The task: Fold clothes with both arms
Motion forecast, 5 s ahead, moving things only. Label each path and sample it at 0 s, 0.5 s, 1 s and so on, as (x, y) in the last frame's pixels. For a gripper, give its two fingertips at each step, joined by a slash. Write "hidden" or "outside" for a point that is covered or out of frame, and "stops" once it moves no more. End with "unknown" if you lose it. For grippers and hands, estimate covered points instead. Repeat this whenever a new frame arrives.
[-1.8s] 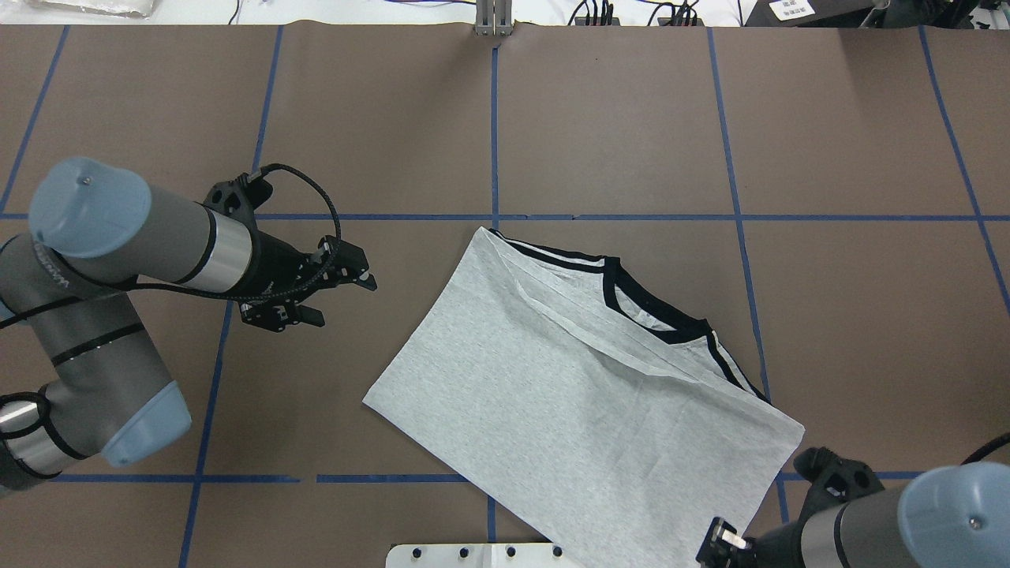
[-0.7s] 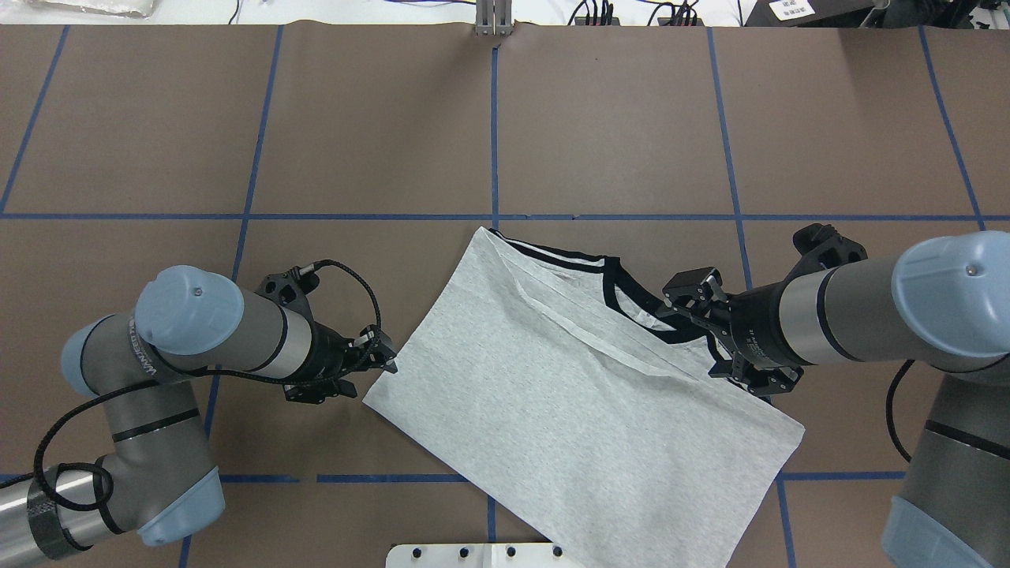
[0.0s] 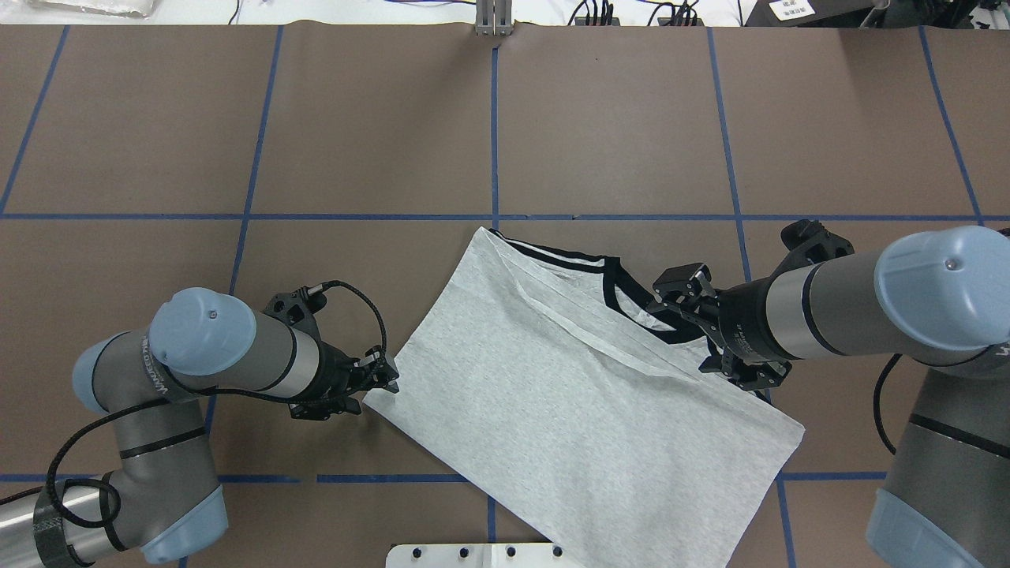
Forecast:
grey shirt with black stripes: (582, 405) (582, 405) (578, 401) (573, 396) (540, 364) (503, 308) (491, 288) (487, 280) stops
robot's left gripper: (362, 407)/(397, 387) (363, 408)/(393, 391) (378, 400)/(381, 398) (367, 368)/(369, 367) (367, 260)/(369, 259) (380, 156)/(382, 155) (397, 117)/(399, 116) (380, 127)/(414, 111) (337, 164)/(374, 146) (321, 174)/(359, 155) (321, 174)/(358, 156)
robot's right gripper: (653, 308)/(701, 362) (652, 308)/(700, 362) (651, 309)/(699, 363) (652, 309)/(700, 363) (655, 307)/(703, 360) (633, 299)/(680, 353) (601, 292)/(648, 343) (585, 288)/(639, 320) (550, 269)/(607, 283) (534, 259)/(590, 265) (544, 260)/(598, 258)

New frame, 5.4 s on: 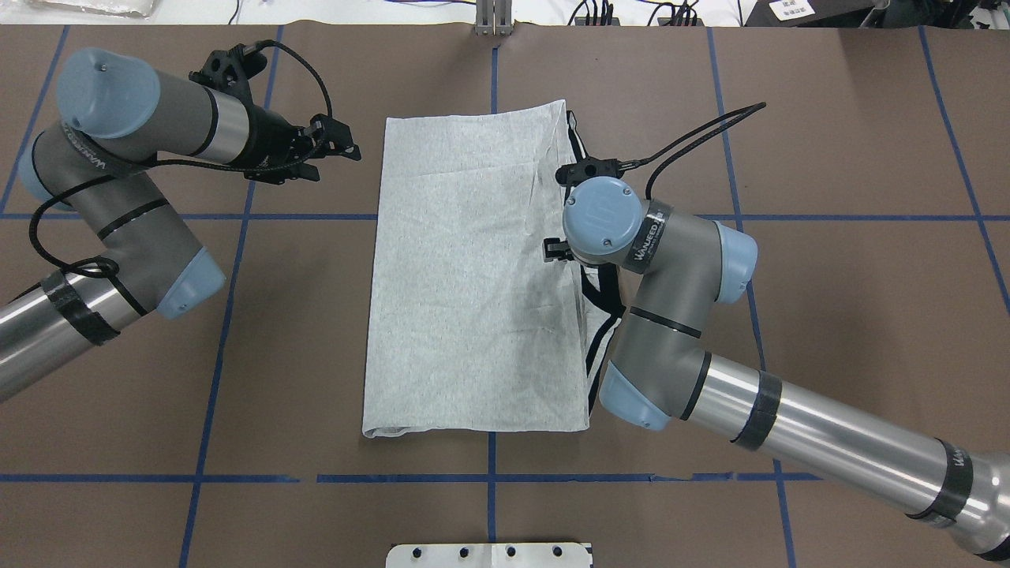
robot's right gripper: (568, 254)/(622, 248) (591, 242)/(649, 238) (575, 271)/(631, 294) (553, 320)/(599, 360) (544, 343)/(580, 389) (543, 377)/(580, 422) (548, 389)/(586, 433) (549, 392)/(585, 433) (551, 390)/(581, 426) (556, 398)/(571, 416) (559, 404)/(563, 409)

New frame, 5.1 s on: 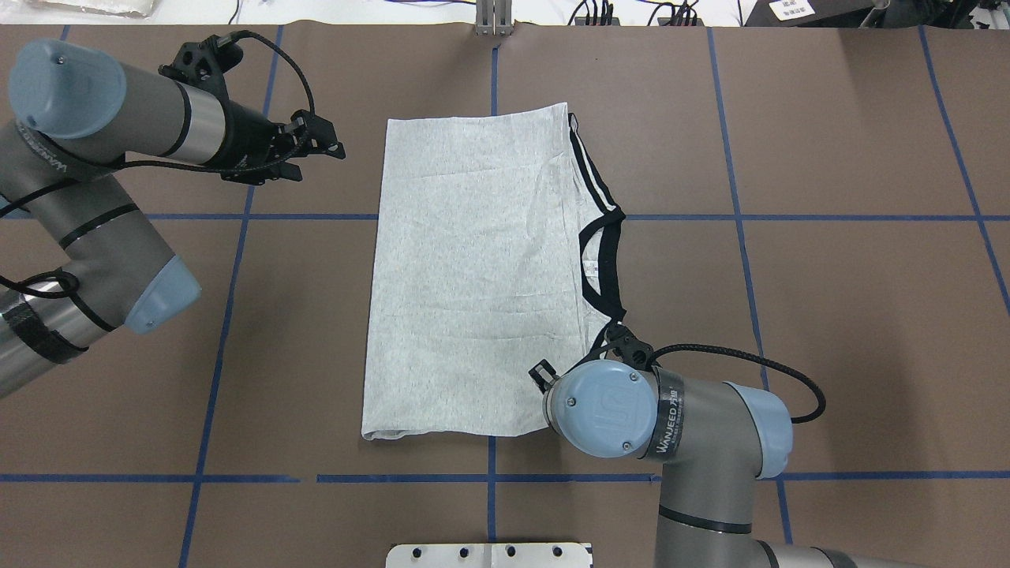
grey shirt with black stripes: (484, 276) (488, 285) (491, 297) (491, 297) (491, 297) (491, 298) (492, 304) (499, 327) (498, 301) (497, 275) (498, 261)
robot's left gripper: (302, 174)/(342, 154) (316, 235)/(351, 206) (346, 361)/(379, 327) (360, 449)/(394, 415) (367, 463)/(396, 434) (375, 455)/(385, 445) (386, 450)/(388, 449) (392, 448)/(394, 446) (393, 324)/(395, 322) (385, 243)/(387, 242) (386, 185)/(389, 183)
robot's right gripper: (560, 404)/(564, 408) (567, 409)/(571, 413) (567, 423)/(571, 428) (568, 424)/(572, 429) (567, 425)/(571, 429) (565, 424)/(569, 429) (566, 428)/(570, 433) (582, 434)/(587, 440) (579, 330)/(583, 336) (565, 246)/(569, 251) (543, 192)/(548, 197)

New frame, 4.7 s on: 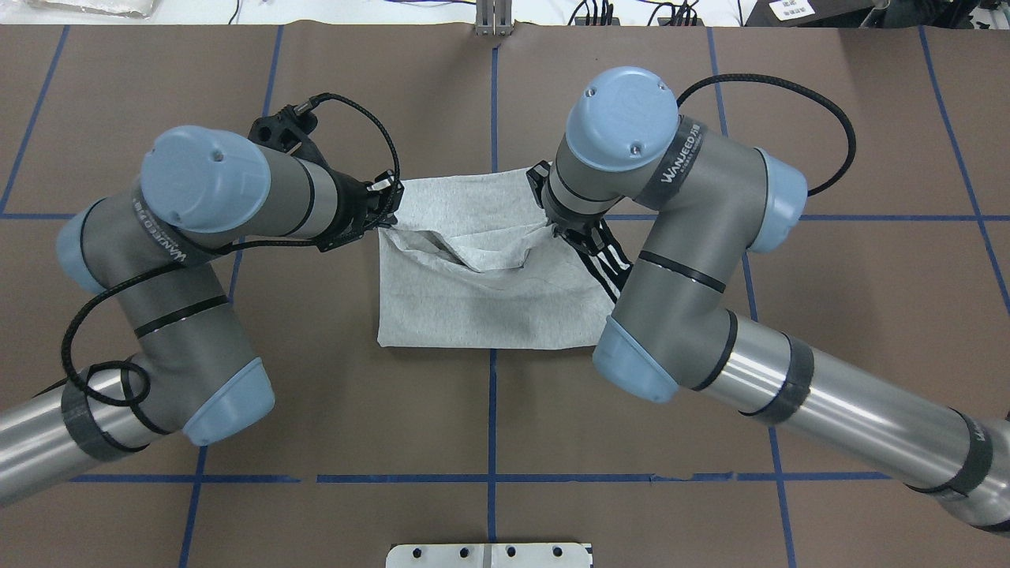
robot's left gripper: (389, 218)/(391, 217) (379, 164)/(382, 161) (330, 131)/(373, 104) (339, 118)/(378, 94) (430, 172)/(434, 170) (505, 236)/(505, 236) (500, 198)/(500, 198) (482, 133)/(482, 133) (464, 140)/(464, 140) (466, 209)/(466, 209) (447, 215)/(448, 215)
robot's right gripper: (553, 225)/(557, 230) (549, 173)/(555, 179) (588, 100)/(634, 129) (618, 89)/(668, 117) (655, 92)/(707, 116) (674, 93)/(728, 114) (680, 98)/(733, 119) (684, 105)/(737, 126) stops

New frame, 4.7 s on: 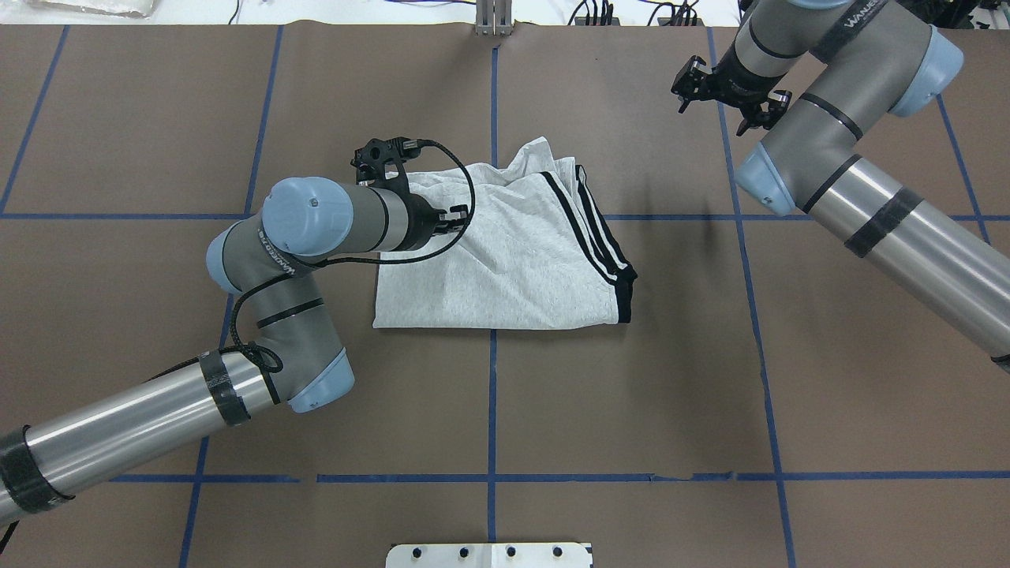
robot's left gripper: (461, 224)/(461, 224) (440, 187)/(440, 187) (412, 124)/(412, 124) (369, 100)/(369, 100) (254, 88)/(254, 88) (84, 68)/(94, 72) outside outside outside outside outside
robot's right gripper: (683, 110)/(736, 131) (680, 115)/(733, 135) (673, 127)/(726, 147) (690, 124)/(744, 142) (809, 110)/(866, 117) (968, 111)/outside outside outside outside outside outside

